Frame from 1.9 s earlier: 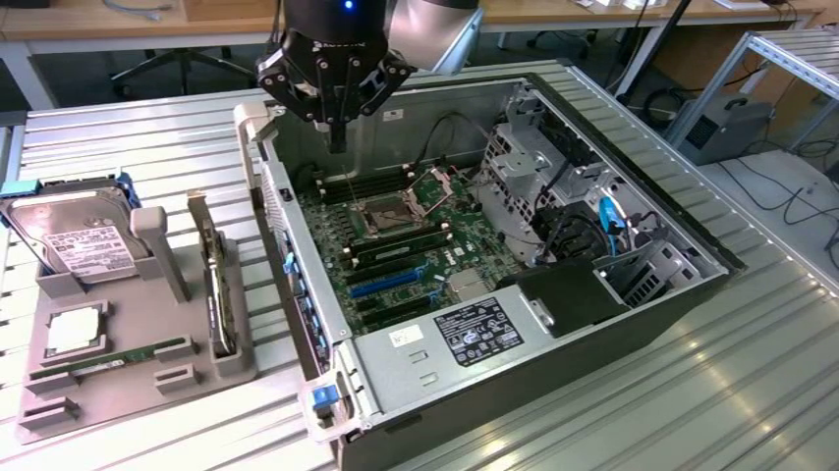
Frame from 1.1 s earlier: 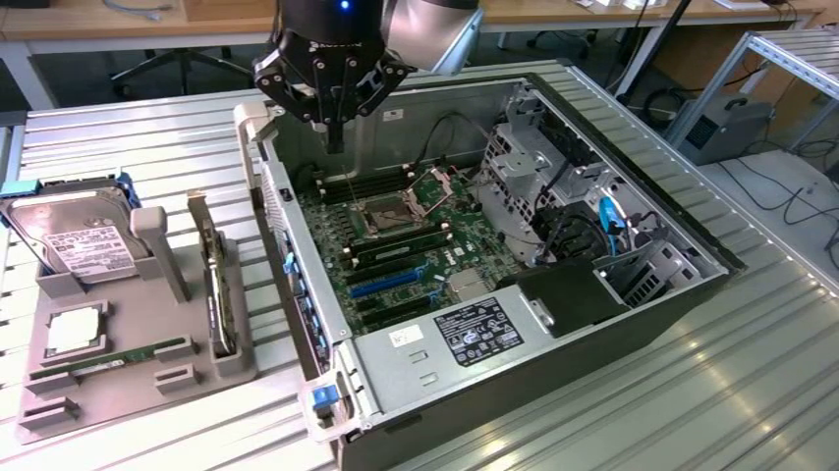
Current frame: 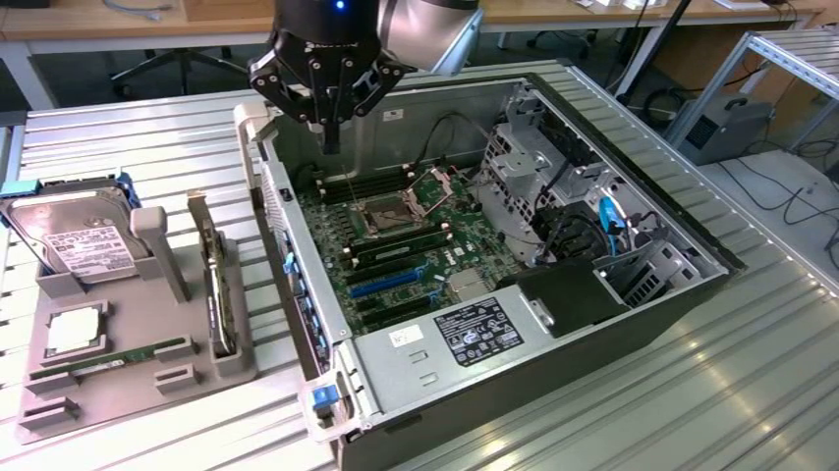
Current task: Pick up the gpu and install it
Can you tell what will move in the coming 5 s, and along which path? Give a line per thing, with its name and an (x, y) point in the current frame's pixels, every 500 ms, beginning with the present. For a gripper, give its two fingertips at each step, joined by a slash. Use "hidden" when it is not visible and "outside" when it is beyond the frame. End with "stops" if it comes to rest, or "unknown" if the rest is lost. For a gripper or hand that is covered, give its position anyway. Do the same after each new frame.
gripper: (331, 148)/(330, 148) (328, 148)/(328, 148) (326, 149)/(326, 149) (324, 149)/(324, 149) (322, 149)/(322, 149) (320, 150)/(319, 150) (317, 150)/(317, 150) (315, 151)/(314, 151) (312, 151)/(311, 151) stops

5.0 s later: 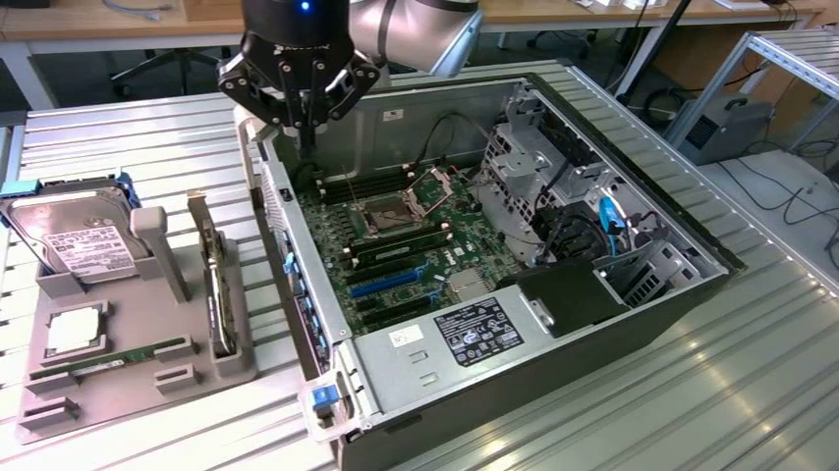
gripper: (308, 152)/(307, 152) (306, 152)/(305, 152) (304, 152)/(303, 152) (302, 153)/(301, 153) (300, 153)/(299, 153) (298, 153)/(297, 154) (296, 154)/(295, 154) (294, 154)/(293, 154) (292, 154)/(291, 155) stops

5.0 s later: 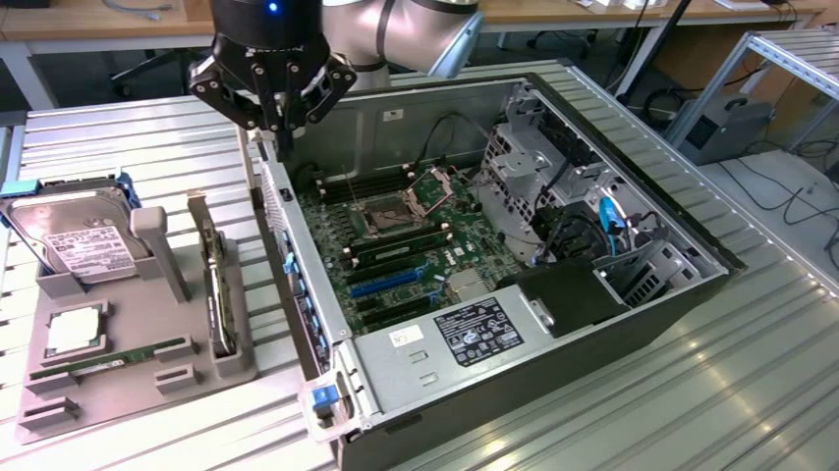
gripper: (287, 155)/(286, 155) (285, 156)/(284, 156) (283, 156)/(283, 156) (282, 156)/(281, 156) (280, 156)/(280, 156) (279, 157)/(278, 157) (277, 157)/(276, 157) (275, 157)/(274, 158) stops

